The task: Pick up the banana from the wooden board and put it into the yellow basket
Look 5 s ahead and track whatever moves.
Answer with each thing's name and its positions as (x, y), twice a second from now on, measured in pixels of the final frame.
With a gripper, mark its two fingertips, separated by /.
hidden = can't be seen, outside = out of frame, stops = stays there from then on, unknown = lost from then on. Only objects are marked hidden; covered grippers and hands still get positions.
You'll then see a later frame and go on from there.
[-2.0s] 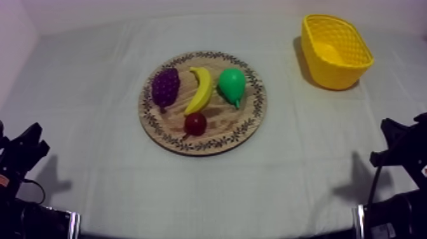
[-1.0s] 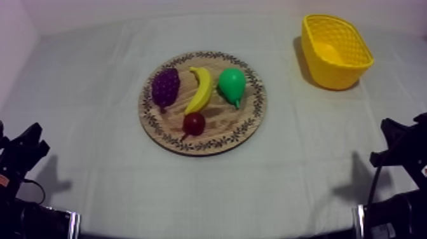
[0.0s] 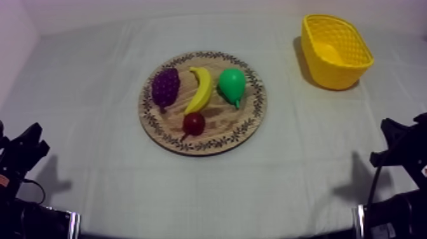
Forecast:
robot's right gripper: (384, 122)/(385, 122) (383, 123)/(383, 122) (383, 119)/(383, 119) (393, 78)/(393, 78) (387, 18)/(388, 18) outside outside (237, 16)/(238, 16) (236, 21)/(237, 21) (230, 22)/(239, 20) (208, 32)/(256, 17)

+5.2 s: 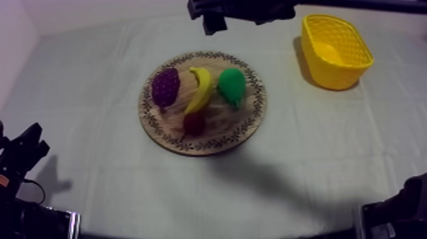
yellow banana: (203, 90) (203, 90) (203, 90) (203, 90) (203, 90) (202, 92) (206, 78) (241, 38) (302, 11) (348, 6) (355, 20)
robot's right gripper: (206, 34)/(255, 19) (195, 55)/(240, 41) (184, 73)/(223, 60) (184, 85)/(218, 73) (186, 88)/(217, 77) (191, 87)/(214, 79) (196, 76)/(210, 71) (223, 25)/(239, 21) outside outside (346, 11)/(359, 11)

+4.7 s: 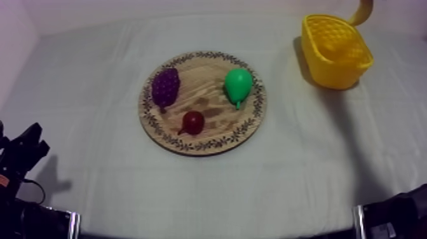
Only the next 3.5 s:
yellow banana: (362, 6) (350, 29) (339, 48) (333, 56) stops
robot's right gripper: outside (340, 21)/(352, 21) (332, 39)/(348, 39) (341, 30)/(352, 31) (384, 25)/(384, 25) (396, 84)/(397, 84) (387, 116)/(387, 115) (386, 120)/(386, 120)

